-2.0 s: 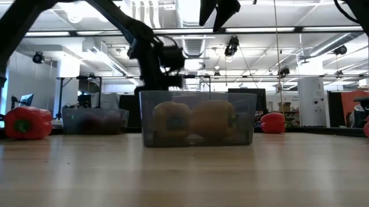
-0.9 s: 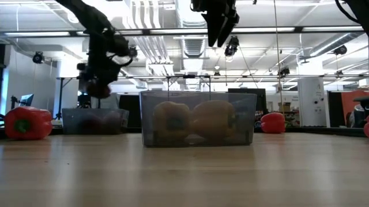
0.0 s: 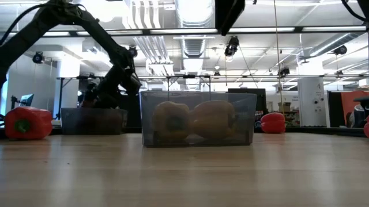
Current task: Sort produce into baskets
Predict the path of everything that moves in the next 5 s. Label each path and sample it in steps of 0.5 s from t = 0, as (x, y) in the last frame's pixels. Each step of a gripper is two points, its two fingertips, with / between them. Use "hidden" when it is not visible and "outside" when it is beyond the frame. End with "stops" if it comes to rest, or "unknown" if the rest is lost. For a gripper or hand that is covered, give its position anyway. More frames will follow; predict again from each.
robot's left gripper: (82, 109)/(88, 117) (102, 90)/(118, 90) (163, 43)/(173, 33) (194, 2)/outside (196, 6)/outside outside outside outside (61, 14)/outside (26, 55)/(48, 50) (25, 78)/(53, 83)
robot's right gripper: (219, 26)/(223, 36) (242, 23)/(240, 29) (312, 21)/(301, 41) outside outside outside outside (222, 60)/(238, 68) (196, 121)/(209, 124) (194, 118)/(211, 124) (200, 41)/(216, 60)

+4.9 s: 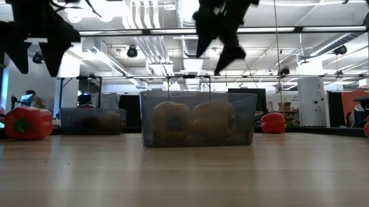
red bell pepper: (28, 123) (28, 123) (28, 123) (44, 100) (23, 25) hidden hidden hidden hidden hidden hidden
robot's left gripper: (25, 73)/(52, 77) (22, 97)/(54, 105) (20, 117)/(53, 126) (48, 114)/(67, 118) (17, 23)/outside outside outside outside outside outside outside
robot's right gripper: (198, 60)/(215, 76) outside/(233, 4) outside outside/(274, 2) outside/(268, 15) outside outside outside outside stops

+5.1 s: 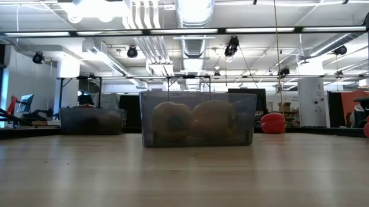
large dark red apple: hidden hidden (289, 16) hidden hidden hidden (127, 124) (121, 124) (115, 124) (111, 122) (95, 109)
robot's left gripper: outside outside outside outside outside (67, 16)/(76, 2) (84, 59)/(89, 42) (115, 86)/(117, 76) (119, 118)/(131, 112) (114, 131)/(126, 124) (98, 96)/(107, 95)
robot's right gripper: outside outside outside (175, 59)/(188, 75) (153, 108)/(161, 113) (146, 112)/(156, 117) (161, 89)/(173, 99) (177, 40)/(186, 52) (187, 28)/(199, 37) (187, 39)/(198, 45) (191, 41)/(201, 46)

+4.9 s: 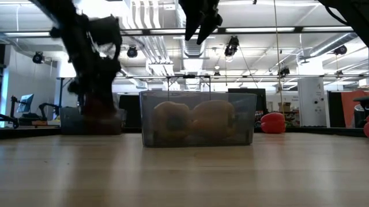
large dark red apple: (99, 113) (77, 91) (75, 98) (74, 103) (70, 101) stops
robot's left gripper: (101, 114)/(110, 110) (77, 84)/(84, 90) (76, 99)/(83, 108) (70, 109)/(74, 118) (74, 100)/(81, 109) (100, 98)/(111, 99) (150, 74)/(155, 65) (182, 94)/(187, 87) (197, 118)/(201, 115) (197, 124)/(201, 126) (163, 97)/(166, 100)
robot's right gripper: (188, 40)/(198, 46) (195, 44)/(204, 50) (211, 55)/(219, 59) (220, 71)/(225, 71) (218, 72)/(223, 73) (216, 73)/(221, 73) (222, 58)/(228, 59) (231, 35)/(242, 40) (231, 26)/(244, 35) stops

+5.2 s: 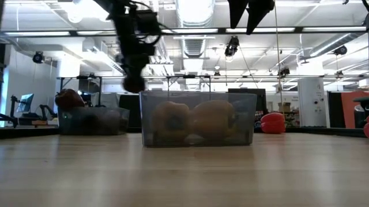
dark round fruit: (134, 83) (108, 101) (108, 105) stops
red bell pepper: (273, 123) (273, 123) (273, 123) (273, 123) (273, 123) (267, 115) (256, 67) (248, 38) (204, 71) (195, 122) (197, 122)
robot's left gripper: (136, 84)/(140, 87) (107, 97)/(114, 102) (107, 85)/(117, 88) (112, 59)/(122, 51) (119, 55)/(124, 41) (112, 45)/(120, 22) (100, 37)/(103, 10) (76, 35)/(58, 10) (36, 43)/outside (83, 57)/(57, 27) (146, 67)/(137, 33)
robot's right gripper: (233, 28)/(247, 36) (231, 33)/(245, 39) (240, 62)/(256, 61) (266, 105)/(272, 100) (272, 127)/(275, 123) (270, 135)/(274, 133) (246, 71)/(250, 78) outside/(269, 22) (169, 4)/(213, 57) (179, 12)/(209, 55) outside/(258, 5)

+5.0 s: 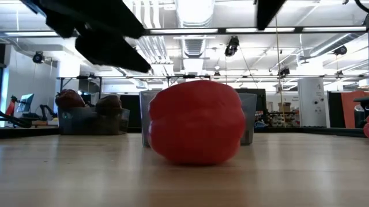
red bell pepper: (197, 122) (197, 122) (201, 122) (51, 17) hidden hidden hidden hidden hidden hidden hidden
robot's left gripper: (146, 67)/(137, 33) (181, 91)/(188, 73) (204, 130)/(227, 140) (93, 41)/(59, 21) outside outside outside outside outside outside outside
robot's right gripper: outside/(258, 5) outside outside outside outside/(197, 1) outside/(210, 3) outside/(288, 1) outside outside outside outside

